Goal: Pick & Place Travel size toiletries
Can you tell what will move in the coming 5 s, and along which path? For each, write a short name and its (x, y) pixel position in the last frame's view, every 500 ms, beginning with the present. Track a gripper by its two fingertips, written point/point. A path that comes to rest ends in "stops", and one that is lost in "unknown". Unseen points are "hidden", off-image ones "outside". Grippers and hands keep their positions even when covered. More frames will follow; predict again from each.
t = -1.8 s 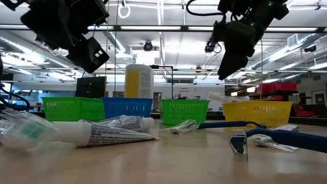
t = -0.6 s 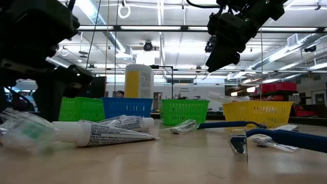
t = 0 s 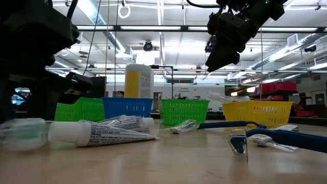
wrapped green toothbrush: (11, 133) (36, 130) (86, 65) (124, 15) (137, 3) (140, 0) (149, 0) (159, 0) (164, 1) (166, 4) (171, 7)
white toothpaste tube: (101, 134) (138, 130) stops
robot's left gripper: (38, 141)/(3, 143) (32, 141)/(24, 141) (95, 62)/(89, 60) outside outside outside outside outside outside outside outside
robot's right gripper: (207, 66)/(209, 71) (207, 66)/(208, 71) (202, 61)/(203, 67) (188, 37)/(187, 41) (193, 26)/(191, 28) (164, 2)/(165, 9) outside outside/(156, 2) outside/(156, 2) (154, 4)/(154, 6) (159, 11)/(159, 12)

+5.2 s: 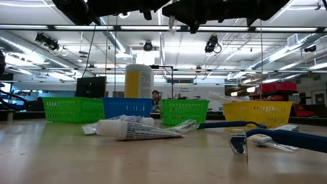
wrapped green toothbrush: (174, 9) (186, 15) (226, 51) (250, 85) (257, 99) (254, 103) (251, 106) stops
robot's left gripper: outside (180, 2)/outside (179, 10)/(182, 5) (179, 11)/(182, 5) (179, 11)/(182, 6) (179, 11)/(182, 6) (180, 12)/(182, 7) stops
robot's right gripper: (162, 11)/(162, 12) (176, 27)/(177, 28) (226, 68)/(227, 68) (250, 97)/(251, 98) (262, 111)/(264, 111) (264, 112)/(268, 113) (263, 98)/(267, 99) (212, 72)/(214, 74) (209, 94)/(209, 94) (216, 98)/(216, 98) (218, 84)/(219, 84)

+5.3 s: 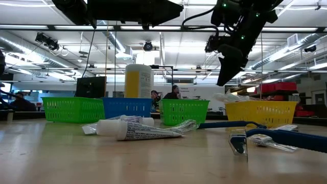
wrapped red toothbrush: (242, 105) (242, 105) (242, 105) (244, 106) (245, 106) (246, 100) (249, 104) (250, 106) (253, 107) stops
robot's left gripper: (180, 14)/(182, 9) (180, 14)/(182, 9) (180, 14)/(182, 9) (180, 14)/(182, 9) (180, 14)/(182, 9) (180, 14)/(182, 9) (180, 14)/(182, 9) (178, 8)/(180, 3) (176, 8)/(179, 3) (175, 8)/(178, 3) (153, 22)/(154, 17)
robot's right gripper: (219, 86)/(221, 86) (217, 92)/(221, 91) (217, 97)/(221, 95) (219, 100)/(222, 98) (221, 99)/(222, 99) (225, 80)/(225, 80) (241, 76)/(241, 76) (220, 84)/(220, 84) (227, 96)/(227, 96) (228, 87)/(228, 87) (223, 62)/(223, 62)

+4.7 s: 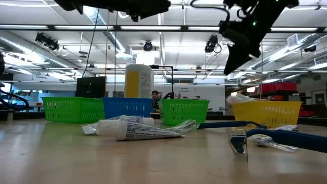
blue razor: (232, 125) (232, 125) (232, 125) (232, 125) (231, 125) (228, 117) (205, 88) (183, 72) (182, 93) (182, 103) (186, 112)
robot's left gripper: (168, 9)/(170, 4) (152, 24)/(152, 19) (144, 17)/(144, 12) (140, 19)/(140, 14) (138, 23)/(138, 18) (138, 24)/(137, 19) (131, 13)/(130, 7) (130, 13)/(130, 8) (130, 15)/(130, 10) stops
robot's right gripper: (226, 74)/(226, 74) (226, 58)/(226, 59) (231, 99)/(229, 101) (234, 120)/(231, 119) (233, 131)/(231, 129) (233, 129)/(232, 129) (196, 71)/(196, 73) (175, 72)/(177, 73) (181, 97)/(183, 98) (180, 109)/(183, 110) (177, 99)/(181, 101)

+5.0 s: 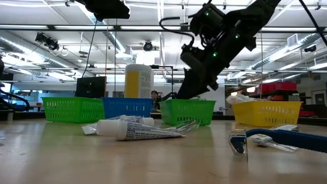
robot's right gripper: (177, 99)/(181, 101) (182, 73)/(183, 79) (223, 45)/(212, 62) (236, 44)/(224, 64) outside/(252, 3) outside/(269, 25) outside/(304, 71) outside/(302, 89) (322, 121)/(288, 127) (319, 153)/(288, 148) (303, 154)/(291, 151)

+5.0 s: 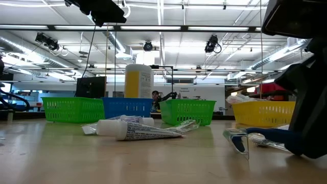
blue razor: (287, 140) (285, 136) (254, 119) (204, 99) (172, 76) (171, 53) (165, 54) stops
robot's left gripper: (126, 21)/(124, 15) (126, 21)/(124, 15) (126, 21)/(124, 15) (126, 21)/(124, 15) (126, 21)/(124, 15) (126, 20)/(123, 14) (124, 23)/(121, 17) (117, 34)/(115, 28) (106, 44)/(105, 40) (105, 43)/(103, 38) (105, 47)/(102, 42)
robot's right gripper: (303, 154)/(291, 151) (289, 147)/(284, 146) (241, 125)/(238, 126) (193, 102)/(194, 103) (166, 78)/(168, 78) (165, 56)/(167, 57) (159, 57)/(161, 58) stops

